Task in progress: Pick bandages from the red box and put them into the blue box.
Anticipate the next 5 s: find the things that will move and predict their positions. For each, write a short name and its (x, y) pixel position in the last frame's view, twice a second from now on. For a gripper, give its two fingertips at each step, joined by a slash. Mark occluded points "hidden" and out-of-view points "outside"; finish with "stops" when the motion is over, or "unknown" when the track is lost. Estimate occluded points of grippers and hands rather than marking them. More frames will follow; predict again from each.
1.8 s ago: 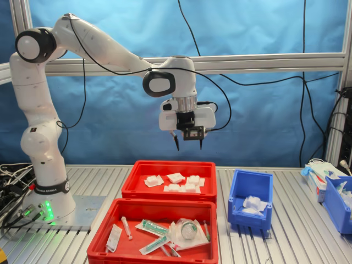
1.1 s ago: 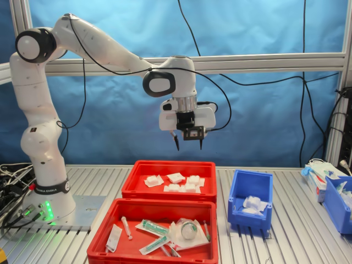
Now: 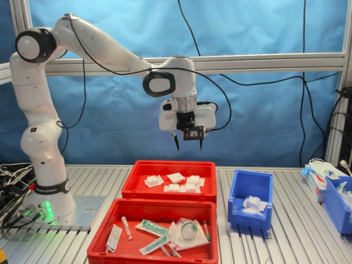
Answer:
gripper: (179, 147)/(200, 146) (179, 147)/(200, 146) (179, 147)/(200, 146) (179, 147)/(200, 146) (179, 147)/(200, 146) (173, 153)/(194, 153) (168, 160)/(188, 160) (164, 165)/(184, 165) (167, 171)/(185, 170) (164, 174)/(183, 174) (163, 176)/(181, 176)

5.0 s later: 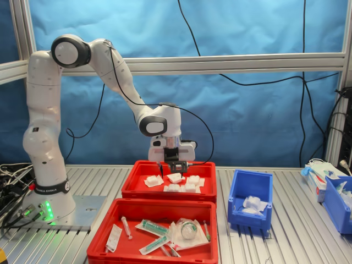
gripper: (163, 176)/(181, 176) (161, 178)/(179, 177) (163, 179)/(181, 178) (168, 181)/(186, 180) (171, 184)/(189, 183) (172, 186)/(190, 185) (172, 186)/(190, 185) (172, 186)/(190, 186) (172, 185)/(189, 184) (171, 185)/(189, 184) (169, 187)/(187, 186)

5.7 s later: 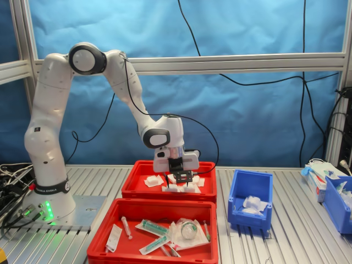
white wrapped bandage: (171, 188) (172, 188) (173, 188) (173, 188) (174, 188) (175, 188) (176, 187) (176, 180) (186, 160) (207, 149) (225, 154)
gripper: (169, 186)/(186, 184) (163, 185)/(181, 184) (161, 184)/(179, 182) (164, 189)/(181, 188) (165, 190)/(182, 189) (170, 190)/(179, 189) (174, 189)/(177, 188) (171, 182)/(175, 182) (182, 159)/(186, 159) (205, 142)/(209, 141) (225, 144)/(230, 143)

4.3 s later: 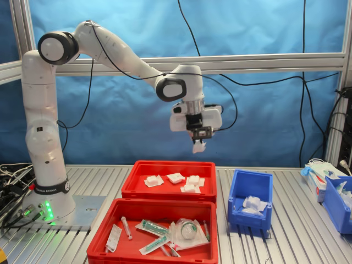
white wrapped bandage: (199, 146) (218, 152) (236, 158) (253, 163) (257, 164) (259, 163) (254, 172) (245, 193) (244, 199) stops
gripper: (195, 147)/(200, 147) (219, 141)/(223, 140) (234, 151)/(239, 151) (249, 162)/(253, 161) (253, 163)/(257, 162) (254, 162)/(259, 161) (254, 161)/(259, 160) (251, 162)/(263, 159) (247, 163)/(267, 158) (247, 161)/(268, 156) (246, 149)/(266, 143)

